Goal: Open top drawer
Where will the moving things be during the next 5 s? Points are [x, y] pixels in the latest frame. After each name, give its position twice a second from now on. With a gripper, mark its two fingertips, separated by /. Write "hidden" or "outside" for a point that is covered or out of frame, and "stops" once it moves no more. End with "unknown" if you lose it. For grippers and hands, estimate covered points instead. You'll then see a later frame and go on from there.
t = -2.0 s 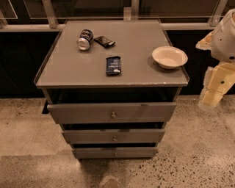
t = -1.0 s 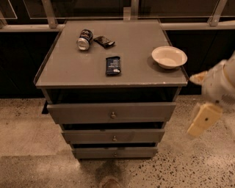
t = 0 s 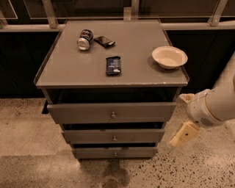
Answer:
robot gripper with yellow fingers: [180, 96]/[170, 146] [175, 101]/[161, 144] [170, 108]/[157, 137] [164, 115]/[158, 129] [161, 120]/[161, 123] [157, 115]/[156, 117] [151, 105]/[151, 107] [148, 98]/[147, 100] [144, 94]/[144, 95] stops

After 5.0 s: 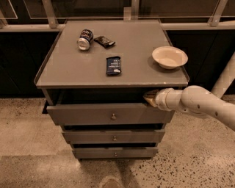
gray top drawer: [112, 108] [112, 109] [112, 110] [112, 111] [112, 112] [112, 113] [112, 115] [112, 117] [111, 119] stops
robot gripper with yellow fingers: [144, 95]/[144, 97] [145, 97]/[144, 98] [146, 98]/[146, 100] [148, 99]/[147, 101] [149, 101]/[149, 103] [151, 104]/[151, 106] [154, 107]/[153, 109] [154, 110]/[154, 113] [160, 115]/[160, 117] [163, 120]/[163, 124] [164, 127]/[166, 130]

